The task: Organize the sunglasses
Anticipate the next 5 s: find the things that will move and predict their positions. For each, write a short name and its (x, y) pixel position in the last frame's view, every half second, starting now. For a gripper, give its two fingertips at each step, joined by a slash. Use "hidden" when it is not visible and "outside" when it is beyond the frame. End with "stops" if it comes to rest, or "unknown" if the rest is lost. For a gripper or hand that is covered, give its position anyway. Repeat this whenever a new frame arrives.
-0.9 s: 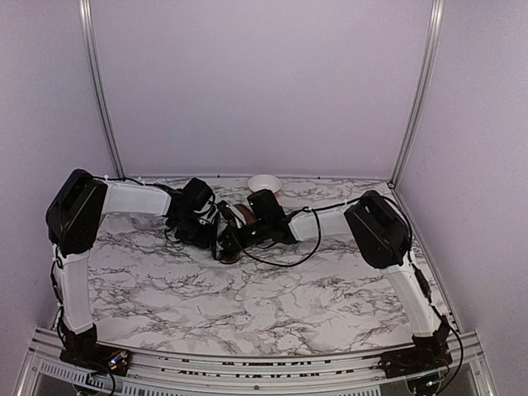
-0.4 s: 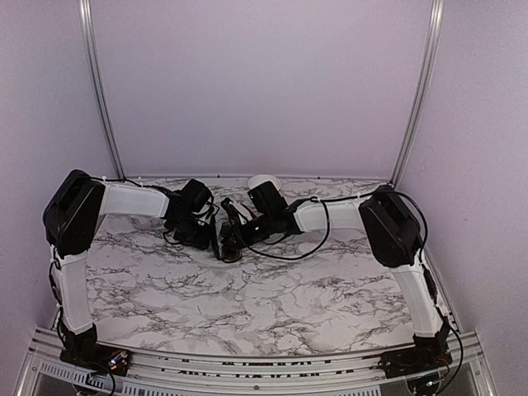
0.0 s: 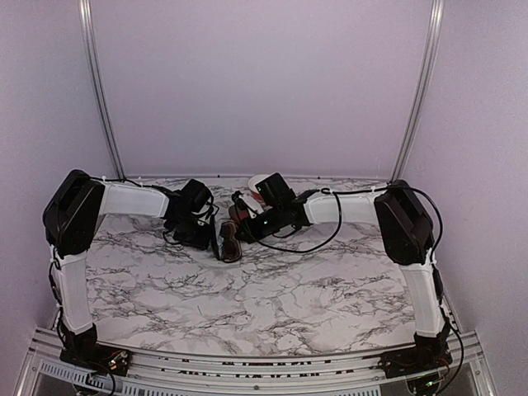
black glasses case: (226, 241) (225, 241) (221, 240) (222, 240) (225, 241) (229, 243) (234, 244) stops
robot's left gripper: (198, 245)/(206, 247) (197, 245)/(205, 247) (200, 237)/(207, 240) (201, 236)/(207, 240) (203, 237)/(210, 241) (204, 240)/(212, 246) (203, 221)/(216, 228) (158, 203)/(183, 210) (108, 218)/(141, 217) (95, 229)/(126, 227) (98, 219)/(127, 216)
robot's right gripper: (237, 237)/(238, 237) (242, 244)/(242, 244) (235, 247)/(235, 247) (234, 247)/(234, 247) (237, 249)/(237, 249) (240, 243)/(240, 243) (241, 232)/(242, 232) (260, 200)/(260, 200) (321, 187)/(334, 184) (370, 214)/(394, 213) (375, 223)/(406, 222)

